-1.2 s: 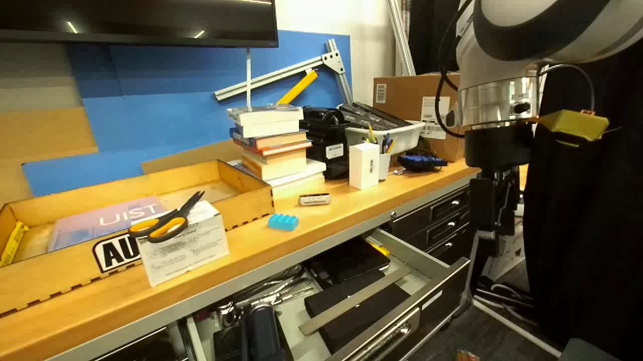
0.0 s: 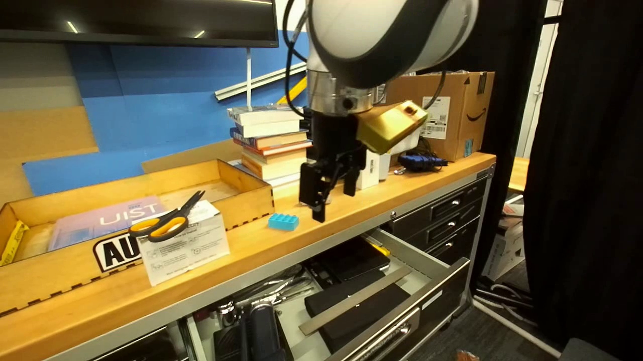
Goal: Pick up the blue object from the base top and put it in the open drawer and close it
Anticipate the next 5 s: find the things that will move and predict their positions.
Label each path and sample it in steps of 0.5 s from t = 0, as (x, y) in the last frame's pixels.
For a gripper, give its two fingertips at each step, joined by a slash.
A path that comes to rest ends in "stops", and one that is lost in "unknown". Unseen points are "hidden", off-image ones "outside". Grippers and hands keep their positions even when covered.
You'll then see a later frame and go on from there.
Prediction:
blue toy brick: (283, 222) (283, 222) (283, 222) (298, 223) (316, 225) (331, 232) (340, 261) (349, 289) (355, 306) (355, 306) (337, 288)
black metal drawer with silver handle: (334, 309) (334, 309) (334, 309) (334, 309) (334, 309) (334, 309) (334, 309) (334, 309) (334, 309) (334, 309) (319, 300)
gripper: (348, 195)/(320, 218) (310, 205)/(279, 224) (314, 209)/(284, 224) (303, 217)/(278, 227) (303, 220)/(291, 225) (354, 237)/(342, 244) (377, 290)/(365, 299) (387, 295)/(361, 316) (436, 311)/(403, 338) (433, 324)/(401, 357) (388, 312)/(351, 340)

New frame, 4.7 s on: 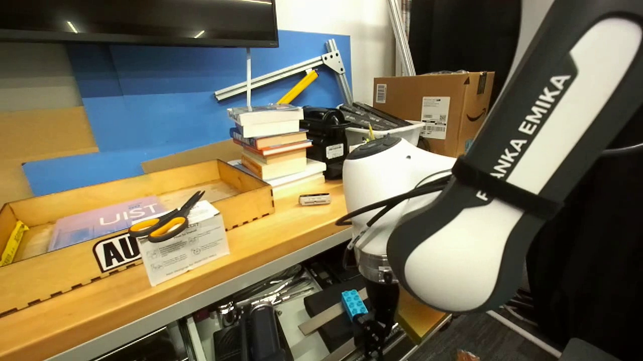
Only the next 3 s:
blue toy brick: (355, 306) (325, 275) hidden hidden hidden hidden hidden
black metal drawer with silver handle: (334, 309) (306, 292) (292, 281) (288, 277) stops
gripper: (412, 326)/(378, 358) (363, 295)/(325, 318) (326, 295)/(287, 311) (307, 280)/(268, 294) (349, 299)/(309, 323) (371, 342)/outside (348, 236)/(306, 260)

